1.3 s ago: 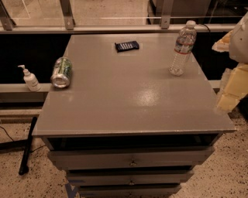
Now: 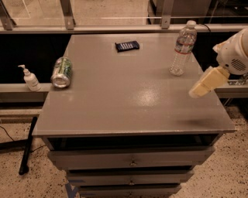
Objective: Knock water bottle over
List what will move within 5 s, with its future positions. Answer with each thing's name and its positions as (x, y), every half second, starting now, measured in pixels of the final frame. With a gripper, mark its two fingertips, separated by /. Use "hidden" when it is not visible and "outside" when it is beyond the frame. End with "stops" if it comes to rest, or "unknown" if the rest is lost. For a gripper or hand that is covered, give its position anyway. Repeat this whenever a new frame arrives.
clear plastic water bottle: (183, 49) (183, 49) (183, 49) (183, 49) (183, 49) (183, 48) (178, 46) (170, 43) (156, 43) (145, 52) (138, 60)
robot gripper with yellow fingers: (191, 95)/(214, 48) (181, 83)/(209, 44) (174, 73)/(207, 41) (173, 69)/(205, 43) (171, 65)/(200, 44) (171, 59)/(186, 47) (167, 56)/(176, 46) (162, 55)/(169, 43) (152, 57)/(157, 41) (144, 66)/(144, 48) (140, 73)/(136, 55)

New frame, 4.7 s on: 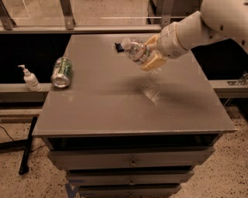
clear plastic water bottle: (141, 55) (136, 62) (135, 69) (140, 79) (142, 84) (142, 87) (143, 88) stops
robot gripper with yellow fingers: (141, 69)/(140, 51) (139, 75)/(134, 57) (141, 80)/(130, 63) (148, 88)/(133, 73) (152, 92)/(133, 79) (154, 94)/(132, 81) (156, 96)/(130, 83) (173, 95)/(120, 75) (176, 94)/(123, 74) (186, 92)/(138, 64) (193, 88)/(157, 50)

